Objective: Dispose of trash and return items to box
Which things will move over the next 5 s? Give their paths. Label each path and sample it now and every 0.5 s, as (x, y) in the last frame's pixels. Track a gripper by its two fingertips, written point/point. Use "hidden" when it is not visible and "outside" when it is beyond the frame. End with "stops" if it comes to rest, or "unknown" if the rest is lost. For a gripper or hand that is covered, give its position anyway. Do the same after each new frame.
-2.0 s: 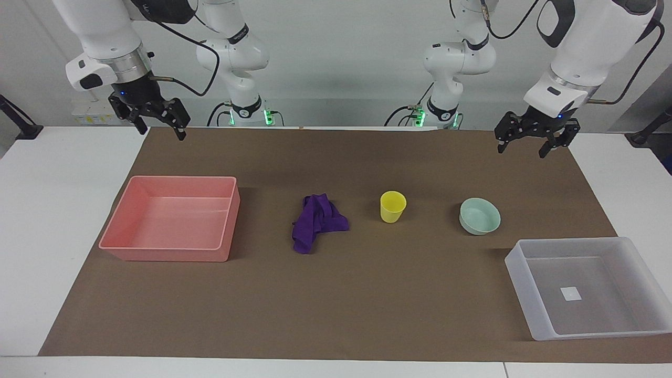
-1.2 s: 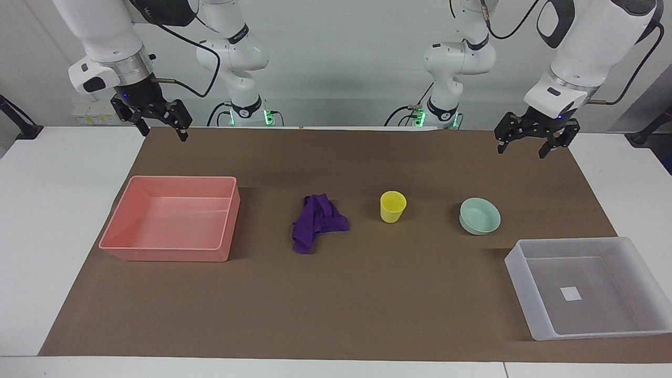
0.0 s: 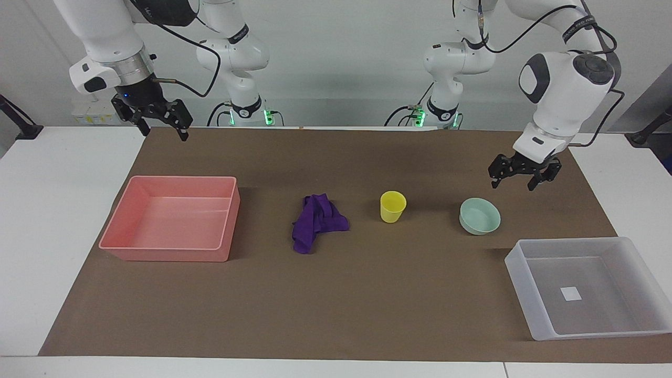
purple cloth: (317, 222) (317, 222) (317, 222) (317, 222) (317, 222) (317, 222) (316, 226) (315, 228) (313, 228) (313, 216) (304, 201)
pale green bowl: (480, 216) (480, 216) (480, 216) (480, 217) (487, 214) (515, 217) (562, 251) (580, 275) (576, 285) stops
robot's left gripper: (496, 186)/(529, 188) (487, 205)/(517, 206) (482, 221)/(510, 222) (489, 225)/(502, 225) (506, 211)/(507, 211) (530, 216)/(531, 216) (590, 251)/(591, 251) (602, 277)/(603, 277) (591, 281)/(592, 281) (587, 284)/(591, 283) (584, 274)/(615, 269)
robot's right gripper: (148, 133)/(184, 138) (153, 137)/(189, 142) (192, 160)/(227, 163) (247, 195)/(280, 197) (282, 209)/(312, 211) (293, 214)/(322, 215) (303, 221)/(330, 221) (310, 222)/(324, 222) (315, 221)/(318, 221) (314, 210)/(317, 210) (305, 194)/(308, 194)

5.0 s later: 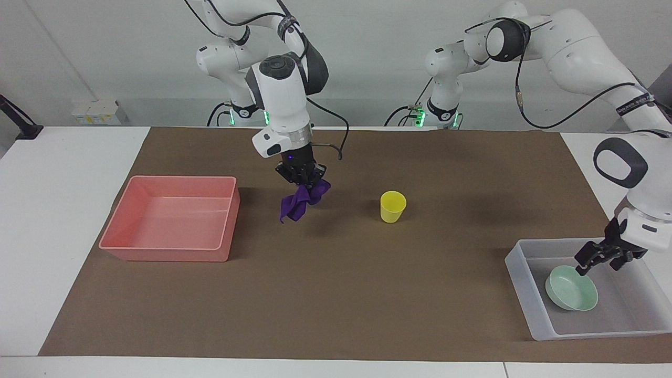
purple cloth: (303, 200) (265, 184) (230, 176) (200, 167) (168, 175) (165, 196) (176, 212) (182, 219) (191, 222) stops
yellow cup: (393, 207) (393, 207) (393, 207) (393, 207) (392, 207) (420, 211) (496, 222) (560, 238) (575, 258) (572, 273) (570, 278)
robot's left gripper: (581, 272)/(613, 267) (504, 226)/(538, 226) (422, 212)/(453, 213) (392, 200)/(420, 204) (393, 206)/(406, 208) (421, 210)/(422, 210) (512, 221)/(512, 221) (581, 235)/(582, 235) (593, 258)/(594, 258) (588, 275)/(589, 275) (579, 277)/(585, 276)
robot's right gripper: (304, 192)/(307, 193) (269, 178)/(272, 178) (233, 169)/(237, 169) (203, 159)/(207, 159) (166, 164)/(169, 164) (166, 190)/(169, 190) (176, 211)/(179, 211) (182, 215)/(185, 215) (175, 217)/(195, 218) (170, 215)/(199, 217) (179, 215)/(208, 218)

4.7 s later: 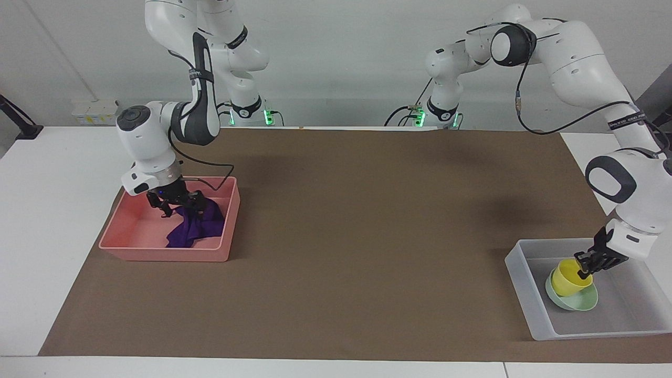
robot's left gripper: (583, 277)/(584, 277) (575, 276)/(593, 274) (535, 241)/(572, 245) (497, 190)/(535, 195) (506, 159)/(544, 163) (510, 147)/(548, 151) stops
robot's right gripper: (171, 215)/(200, 217) (177, 210)/(207, 212) (178, 195)/(209, 198) (170, 168)/(205, 170) (154, 147)/(190, 150) (145, 131)/(182, 135) stops

